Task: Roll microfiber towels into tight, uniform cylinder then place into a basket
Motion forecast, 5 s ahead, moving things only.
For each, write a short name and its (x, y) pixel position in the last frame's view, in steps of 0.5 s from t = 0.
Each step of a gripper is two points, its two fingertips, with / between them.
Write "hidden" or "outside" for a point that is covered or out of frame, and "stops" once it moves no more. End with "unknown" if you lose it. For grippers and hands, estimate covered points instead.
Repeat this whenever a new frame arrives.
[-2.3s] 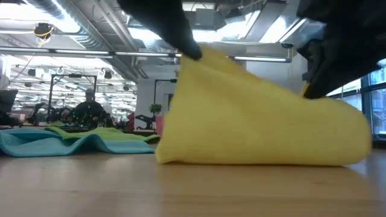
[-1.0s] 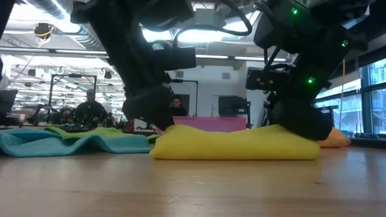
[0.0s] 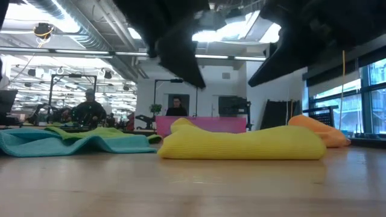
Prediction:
robot's left gripper: (198, 87)/(203, 90) (194, 117)/(198, 120) (187, 141)/(191, 146) (188, 106)/(192, 111) (196, 79)/(200, 81) (206, 110)/(207, 117) (195, 104)/(182, 124) (192, 131)/(172, 157) (189, 136)/(173, 155) (183, 147)/(178, 153) (181, 152)/(181, 152)
robot's right gripper: (253, 83)/(250, 85) (261, 123)/(260, 124) (265, 146)/(265, 145) (265, 135)/(265, 134) (277, 91)/(274, 93) (330, 120)/(303, 117) (326, 136)/(297, 121) (321, 135)/(294, 120) (320, 134)/(294, 120) (317, 127)/(290, 113) (315, 158)/(290, 136)

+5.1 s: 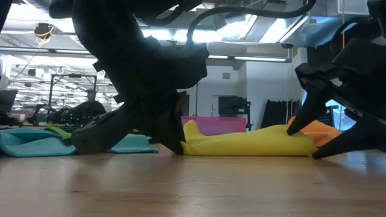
yellow microfiber towel: (247, 142) (245, 142) (246, 143) (255, 143) (273, 141) (274, 136) (258, 137) (243, 140) (240, 132) (236, 128) (222, 140)
robot's left gripper: (182, 152)/(181, 153) (182, 153)/(182, 153) (182, 153)/(182, 153) (175, 141)/(175, 141) (176, 146)/(176, 146) (183, 131)/(183, 131) (164, 145)/(164, 145) (176, 146)/(176, 146) (172, 148)/(172, 148) (157, 103)/(157, 103) (146, 155)/(146, 155)
robot's right gripper: (310, 158)/(287, 136) (299, 153)/(285, 136) (298, 152)/(297, 151) (329, 138)/(328, 138) (380, 137)/(378, 138) (366, 118)/(365, 119) (317, 123)/(317, 124) (304, 146)/(304, 147) (304, 157)/(304, 158) (319, 121)/(318, 122) (287, 159)/(287, 159)

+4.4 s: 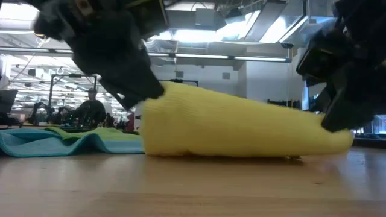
yellow microfiber towel: (238, 125) (225, 138) (217, 144) (215, 142) (213, 142) (214, 142) (216, 143) (220, 142) (223, 142) (239, 143) (257, 137)
robot's left gripper: (161, 97)/(161, 97) (147, 152)/(147, 152) (152, 151)/(151, 150) (169, 103)/(166, 98) (212, 109)/(210, 113) (220, 135)/(220, 145) (211, 145)/(210, 155) (206, 163)/(206, 166) (209, 156)/(209, 156) (230, 152)/(230, 152) (244, 135)/(244, 135)
robot's right gripper: (325, 130)/(324, 131) (289, 152)/(289, 152) (282, 164)/(281, 165) (282, 164)/(281, 165) (278, 163)/(278, 164) (279, 164)/(279, 164) (278, 162)/(278, 163) (278, 135)/(276, 138) (284, 95)/(279, 98) (316, 81)/(305, 84) (334, 84)/(302, 88)

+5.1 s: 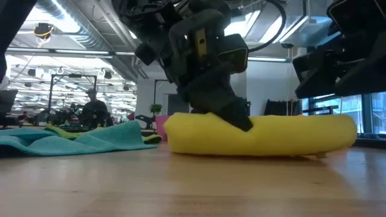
yellow microfiber towel: (259, 135) (246, 140) (240, 140) (234, 139) (230, 139) (229, 139) (228, 141) (228, 142) (224, 138) (228, 138) (245, 141)
robot's left gripper: (248, 129)/(248, 129) (234, 141)/(234, 141) (236, 132)/(236, 132) (229, 119)/(227, 108) (232, 68)/(229, 62) (223, 88)/(219, 91) (238, 117)/(234, 125) (221, 143)/(216, 157) (215, 156)/(212, 165) (216, 161)/(216, 162) (243, 152)/(243, 152)
robot's right gripper: (336, 92)/(298, 95) (291, 141)/(270, 129) (281, 143)/(277, 141) (280, 154)/(279, 154) (276, 156)/(276, 157) (271, 154)/(271, 155) (269, 151)/(268, 153) (270, 151)/(269, 152) (264, 133)/(261, 138) (271, 69)/(265, 75) (293, 91)/(282, 94)

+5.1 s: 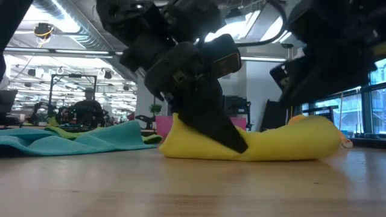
yellow microfiber towel: (249, 141) (247, 142) (250, 141) (249, 142) (244, 140) (238, 139) (234, 139) (233, 140) (235, 142) (236, 141) (236, 139)
robot's left gripper: (243, 152)/(243, 152) (241, 148)/(241, 148) (246, 140)/(246, 140) (246, 147)/(246, 147) (242, 148)/(242, 142) (223, 106)/(222, 101) (222, 99)/(217, 105) (216, 139)/(211, 153) (216, 143)/(212, 155) (212, 154)/(211, 155) (211, 155)/(211, 156)
robot's right gripper: (290, 105)/(280, 107) (284, 90)/(273, 93) (318, 103)/(277, 101) (280, 156)/(264, 143) (271, 158)/(268, 157) (271, 165)/(269, 164) (258, 159)/(257, 160) (253, 155)/(252, 156) (253, 155)/(252, 156) (253, 148)/(248, 151) (258, 97)/(248, 101)

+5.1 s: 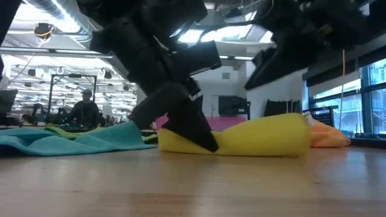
yellow microfiber towel: (236, 138) (236, 139) (236, 141) (235, 141) (234, 142) (232, 132) (231, 108) (218, 88) (207, 105) (204, 118) (203, 127)
robot's left gripper: (211, 154)/(211, 154) (214, 155)/(214, 155) (214, 154)/(214, 154) (208, 127)/(207, 127) (199, 121)/(196, 129) (196, 145)/(193, 154) (199, 109)/(199, 109) (193, 83)/(193, 83) (184, 97)/(184, 97) (178, 117)/(178, 117) (177, 122)/(177, 123)
robot's right gripper: (257, 83)/(247, 88) (267, 123)/(253, 114) (268, 158)/(255, 143) (268, 156)/(264, 152) (267, 157)/(265, 154) (267, 157)/(265, 154) (253, 105)/(252, 104) (234, 84)/(234, 82) (223, 103)/(223, 102) (217, 119)/(217, 118) (219, 126)/(219, 125)

